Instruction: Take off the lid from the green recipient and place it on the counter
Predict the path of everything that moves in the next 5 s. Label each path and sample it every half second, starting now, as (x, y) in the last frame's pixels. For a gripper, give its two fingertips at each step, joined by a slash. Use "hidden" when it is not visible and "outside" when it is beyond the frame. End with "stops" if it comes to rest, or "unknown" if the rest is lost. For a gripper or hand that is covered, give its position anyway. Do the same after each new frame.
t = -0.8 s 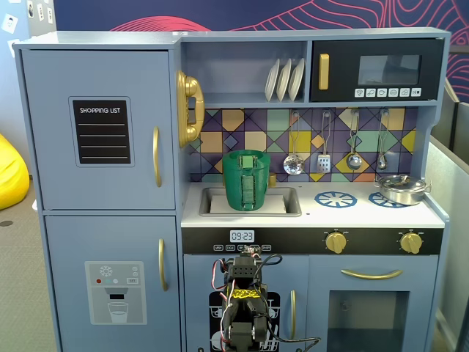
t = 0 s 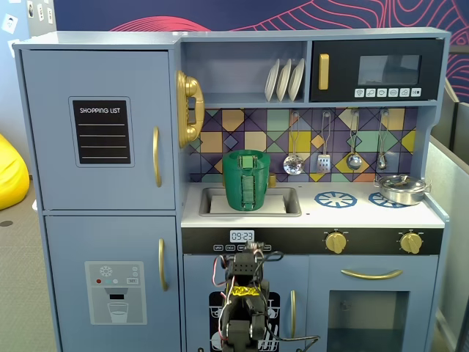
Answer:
green round lid: (246, 158) (246, 158) (246, 158) (246, 158) (246, 158) (245, 157) (242, 155) (247, 151) (306, 142) (332, 164) (336, 187)
black robot gripper: (247, 253)/(251, 253) (241, 220)/(252, 219) (236, 187)/(252, 186) (234, 168)/(253, 167) (237, 161)/(255, 160) (238, 157)/(254, 157) (236, 156)/(251, 156) (239, 152)/(253, 152) (293, 145)/(305, 148) (317, 169)/(330, 173) (321, 189)/(334, 192)

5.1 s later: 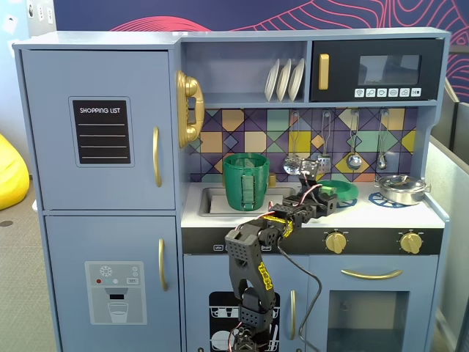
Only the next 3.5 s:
green round lid: (336, 191) (333, 200) stops
black robot gripper: (321, 192)/(334, 196) (320, 199)/(333, 202) (312, 197)/(331, 201) (263, 221)/(278, 222) (244, 246)/(253, 246) (245, 257)/(251, 257) stops

